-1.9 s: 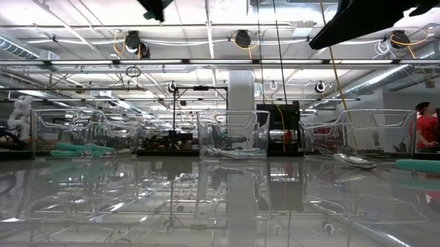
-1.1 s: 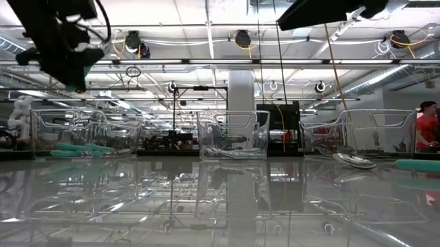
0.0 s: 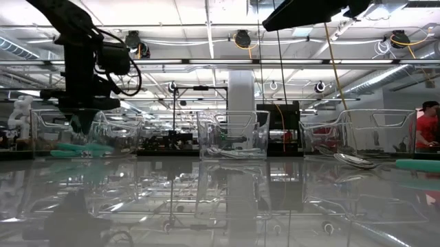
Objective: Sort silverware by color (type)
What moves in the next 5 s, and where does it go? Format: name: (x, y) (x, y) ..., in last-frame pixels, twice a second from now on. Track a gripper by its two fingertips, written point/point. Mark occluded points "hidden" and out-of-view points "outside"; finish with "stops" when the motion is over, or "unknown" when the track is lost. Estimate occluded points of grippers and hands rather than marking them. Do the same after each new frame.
teal-handled utensil: (98, 133) (99, 138) (99, 140) (98, 143) stops
robot's left gripper: (76, 133)/(83, 135) (77, 134)/(84, 136) (77, 134)/(85, 136) (79, 129)/(89, 132) (118, 100)/(127, 101) (148, 63)/(155, 60) (159, 70)/(167, 67) (168, 65)/(175, 60) (175, 57)/(182, 51) (176, 60)/(184, 53) (177, 63)/(184, 54)
robot's right gripper: (264, 29)/(263, 27) (265, 30)/(263, 28) (265, 30)/(263, 28) (266, 31)/(264, 29) (285, 61)/(284, 60) (338, 85)/(337, 89) (399, 105)/(392, 110) (414, 149)/(407, 147) (418, 163)/(412, 161) (421, 164)/(424, 166) (409, 171)/(415, 172)

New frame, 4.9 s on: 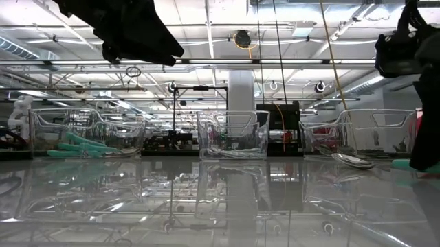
teal-handled spoon: (394, 164) (389, 165) (353, 110) (315, 54) (273, 6) (253, 2) (232, 5) (221, 6) (219, 9) (219, 13) (218, 14)
robot's left gripper: (177, 63)/(184, 54) (177, 63)/(184, 54) (179, 60)/(186, 50) (185, 49)/(192, 38) (191, 41)/(198, 28) (198, 15)/outside (210, 22)/(218, 6) (217, 34)/(225, 18) (230, 41)/(240, 27) (232, 42)/(237, 36) (228, 51)/(231, 48)
robot's right gripper: (412, 168)/(417, 170) (401, 187)/(404, 186) (357, 142)/(359, 142) (295, 46)/(296, 48) outside/(260, 2) outside outside outside outside outside outside/(233, 2)

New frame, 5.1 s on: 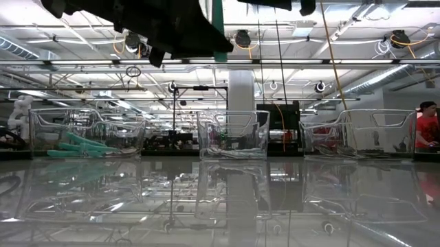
teal-handled spoon: (217, 12) (208, 7) (181, 14) (149, 53) (120, 81) (107, 104) (101, 120) (100, 130) (102, 135) (99, 141) (97, 146)
robot's left gripper: (228, 50)/(231, 46) (218, 39)/(221, 36) (183, 47)/(185, 45) (139, 86)/(141, 85) (96, 104)/(99, 104) (86, 122)/(89, 122) (70, 127)/(75, 128) (70, 127)/(75, 128) (75, 127)/(80, 127) (89, 110)/(96, 111) (135, 70)/(136, 67)
robot's right gripper: outside/(237, 1) (264, 1)/(266, 10) (315, 33)/(302, 37) (320, 43)/(306, 45) (316, 46)/(302, 45) (317, 47)/(302, 46) (318, 50)/(303, 48) (318, 50)/(303, 48) (318, 50)/(303, 48) (323, 58)/(307, 55) (322, 32)/(308, 31)

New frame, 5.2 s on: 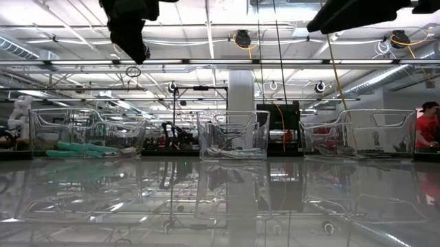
robot's left gripper: (142, 66)/(144, 62) (177, 25)/(177, 22) (188, 45)/(187, 43) (181, 84)/(180, 83) (173, 88)/(172, 87) (160, 100)/(159, 99) (138, 102)/(136, 100) (129, 97)/(127, 96) (121, 98)/(119, 97) (118, 96)/(116, 95) (112, 91)/(110, 90)
robot's right gripper: (320, 31)/(308, 30) (333, 31)/(323, 33) (336, 40)/(336, 40) (341, 55)/(341, 55) (344, 53)/(344, 53) (349, 55)/(349, 55) (346, 73)/(346, 73) (347, 80)/(347, 80) (347, 80)/(347, 80) (343, 79)/(343, 79) (357, 60)/(357, 60)

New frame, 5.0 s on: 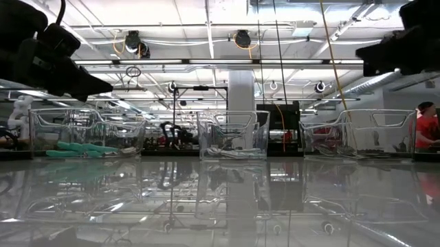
robot's left gripper: (112, 91)/(110, 90) (113, 88)/(110, 86) (112, 89)/(110, 87) (111, 89)/(108, 88) (109, 89)/(106, 88) (101, 61)/(97, 58) (94, 45)/(90, 42) (93, 51)/(88, 49) (97, 55)/(93, 53) stops
robot's right gripper: (357, 60)/(357, 60) (357, 51)/(357, 51) (344, 64)/(344, 64) (343, 72)/(343, 72) stops

